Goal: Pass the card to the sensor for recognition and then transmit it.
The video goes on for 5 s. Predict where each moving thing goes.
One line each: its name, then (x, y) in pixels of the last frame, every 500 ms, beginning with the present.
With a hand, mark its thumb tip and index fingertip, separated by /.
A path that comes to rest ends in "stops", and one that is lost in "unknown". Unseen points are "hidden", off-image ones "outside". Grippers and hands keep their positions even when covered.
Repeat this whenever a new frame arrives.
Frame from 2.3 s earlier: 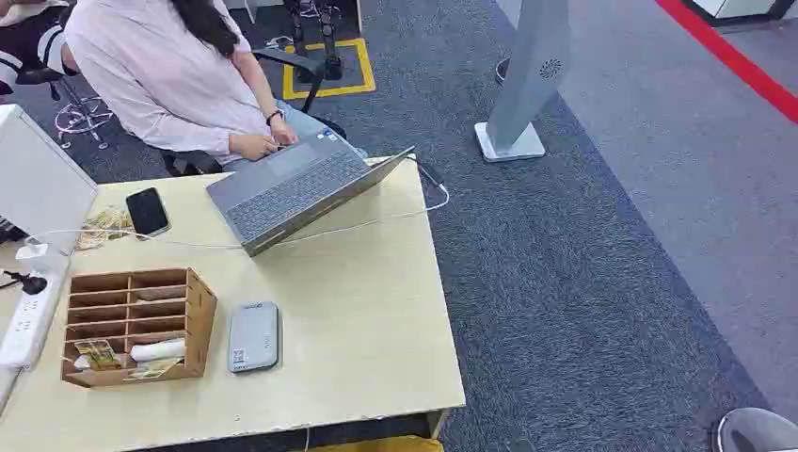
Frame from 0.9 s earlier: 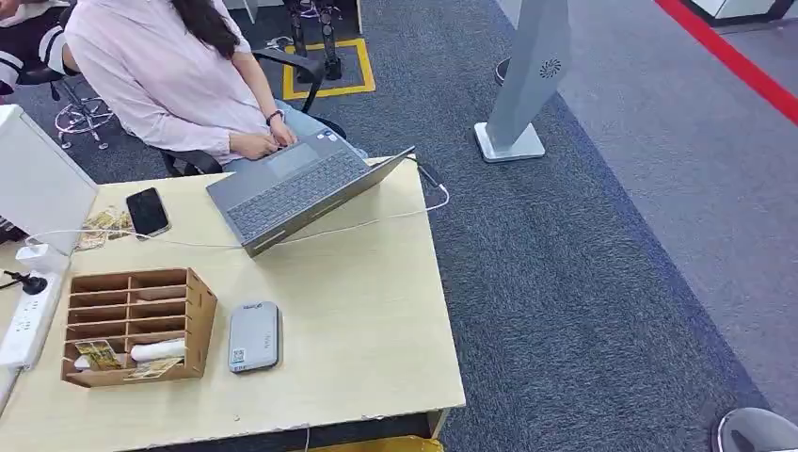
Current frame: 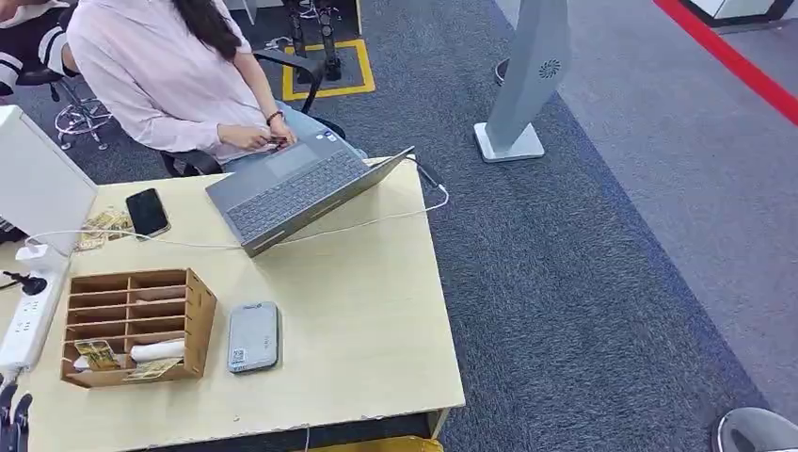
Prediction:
gold card: (271, 140) (133, 131) (87, 246) (86, 252) (45, 219) (32, 196) (105, 210) (185, 254) (240, 304) (266, 331) (249, 325)
gray laptop: (303, 191) (303, 191) (303, 191) (303, 191) (303, 191) (303, 191) (303, 191) (304, 190) (307, 188) (310, 183) (317, 176)
robot hand: (82, 450)/(29, 396) (98, 372)/(22, 337) (108, 322)/(30, 263) (75, 277)/(15, 217) (48, 238)/(6, 207) (37, 209)/(13, 189) (104, 218)/(99, 202) (183, 261)/(187, 245) (238, 310)/(246, 294) (266, 337)/(276, 322) (250, 332)/(259, 318)
human hand on the left: (269, 131)/(274, 140) (128, 136)/(135, 149) (86, 234)/(101, 241) (79, 250)/(96, 251) (38, 210)/(56, 220) (31, 190)/(43, 205) (145, 158)/(145, 171) (223, 150)/(217, 164) (230, 168)/(225, 188) (238, 170)/(233, 194) (246, 153)/(243, 177)
human hand on the right: (277, 139)/(284, 146) (278, 141)/(286, 147) (277, 142)/(284, 149) (277, 142)/(284, 149) (276, 142)/(283, 149) (276, 142)/(283, 149) (276, 142)/(284, 149) (292, 138)/(302, 144) (318, 131)/(331, 138) (339, 125)/(355, 132) (354, 121)/(368, 130)

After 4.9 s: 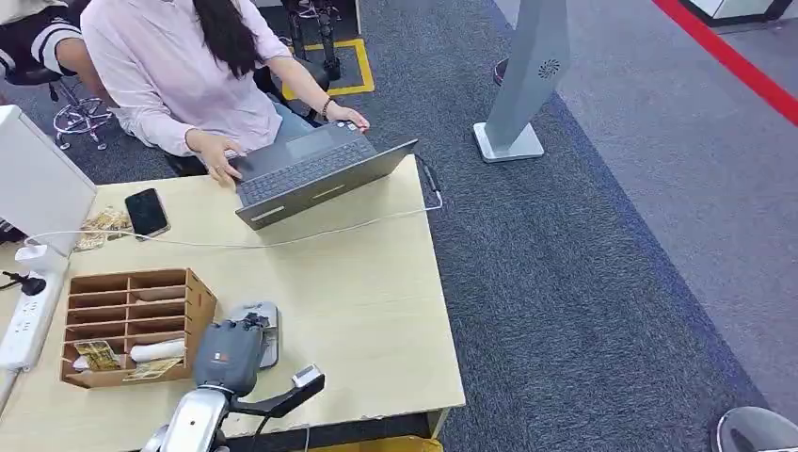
gold card: (253, 323) (238, 305) (182, 239) (93, 172) (108, 182) (206, 207) stops
robot hand: (256, 331)/(264, 320) (241, 312)/(248, 297) (186, 245)/(186, 230) (97, 181)/(85, 157) (100, 201)/(74, 158) (147, 238)/(111, 167) (206, 353)/(186, 282) (191, 390)/(170, 318) (180, 392)/(158, 320) (175, 391)/(154, 319) (171, 392)/(149, 320)
human hand on the left: (244, 152)/(241, 176) (241, 153)/(242, 174) (214, 149)/(222, 175) (142, 153)/(152, 181) (118, 168)/(120, 181) (213, 169)/(207, 182) (253, 143)/(255, 155) (258, 142)/(261, 154) stops
human hand on the right: (350, 120)/(365, 129) (352, 123)/(367, 129) (344, 125)/(359, 126) (328, 131)/(342, 131) (302, 139)/(312, 141) (281, 144)/(288, 147) (271, 145)/(279, 150) stops

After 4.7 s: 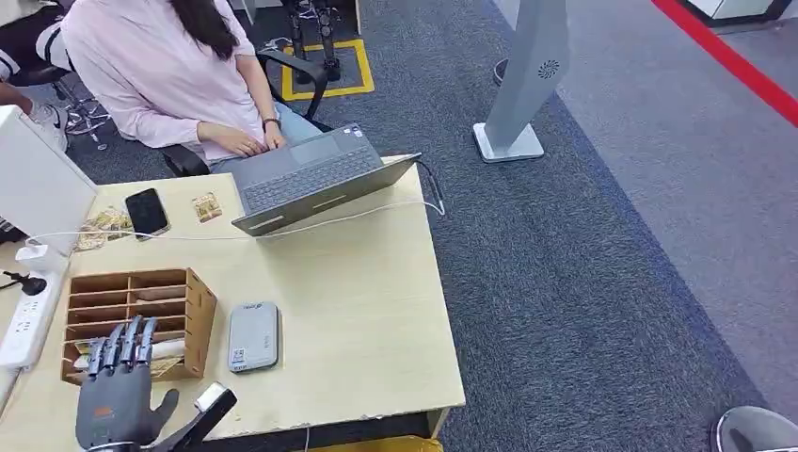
gold card: (152, 368) (152, 368) (152, 365) (157, 366) (184, 347) (223, 312) (170, 271) (117, 231) (140, 186) (185, 210) (176, 211)
wooden desk organizer: (136, 327) (136, 327) (137, 329) (134, 341) stops
robot hand: (173, 391)/(152, 318) (170, 393)/(148, 321) (161, 381)/(154, 345) (159, 372)/(162, 357) (184, 351)/(188, 335) (223, 317)/(228, 301) (177, 276)/(166, 244) (130, 236)/(103, 188) (98, 235)/(56, 166) outside outside
human hand on the left: (259, 144)/(262, 154) (259, 144)/(262, 154) (259, 143)/(261, 154) (254, 140)/(256, 151) (214, 148)/(222, 162) (151, 164)/(171, 182) (125, 178)/(141, 193) (98, 191)/(111, 203) (131, 185)/(142, 192) (182, 190)/(188, 205) (193, 190)/(185, 210)
bystander's hand: outside outside (2, 36)/(10, 47) (4, 51)/(14, 65) (6, 63)/(16, 78) (9, 65)/(16, 80) (13, 69)/(23, 82) (16, 74)/(30, 85) stops

